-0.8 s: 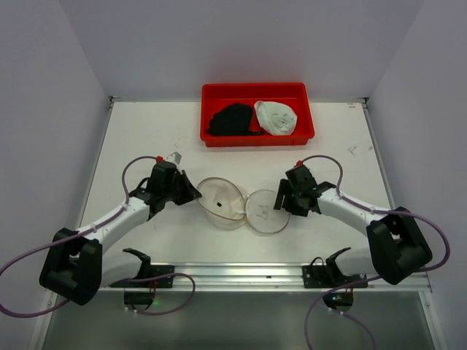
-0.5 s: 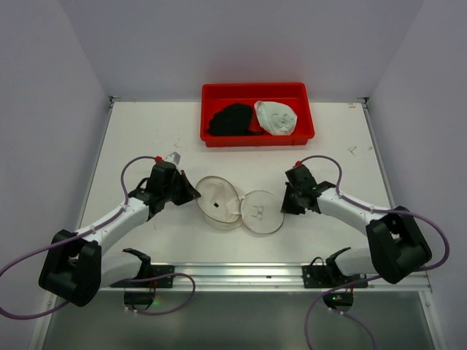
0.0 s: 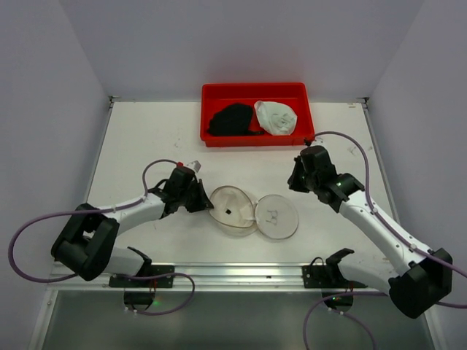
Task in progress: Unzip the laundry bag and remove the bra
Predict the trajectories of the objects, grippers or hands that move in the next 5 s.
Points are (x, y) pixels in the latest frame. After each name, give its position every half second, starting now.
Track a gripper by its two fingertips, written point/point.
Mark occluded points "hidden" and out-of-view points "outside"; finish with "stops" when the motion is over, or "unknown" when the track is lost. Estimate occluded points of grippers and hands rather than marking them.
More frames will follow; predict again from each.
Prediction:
round white mesh laundry bag: (254, 213) (244, 211) (237, 211) (242, 202) (251, 197) (244, 200) stops
robot's left gripper: (212, 206)/(212, 206) (201, 198)/(201, 198) (197, 198)/(197, 198) (198, 199)/(198, 199) (220, 201)/(220, 201) (227, 201)/(227, 201) (221, 212)/(221, 212) (205, 210)/(214, 207) (164, 174)/(185, 163) (117, 144)/(143, 133) (74, 150)/(109, 140)
robot's right gripper: (289, 181)/(289, 181) (283, 214)/(293, 216) (275, 216)/(280, 217) (288, 206)/(288, 206) (282, 182)/(282, 182) (238, 186)/(238, 186) (220, 203)/(221, 203) (211, 198)/(225, 197) (270, 143)/(292, 149) (349, 136)/(376, 147) (360, 166)/(390, 168)

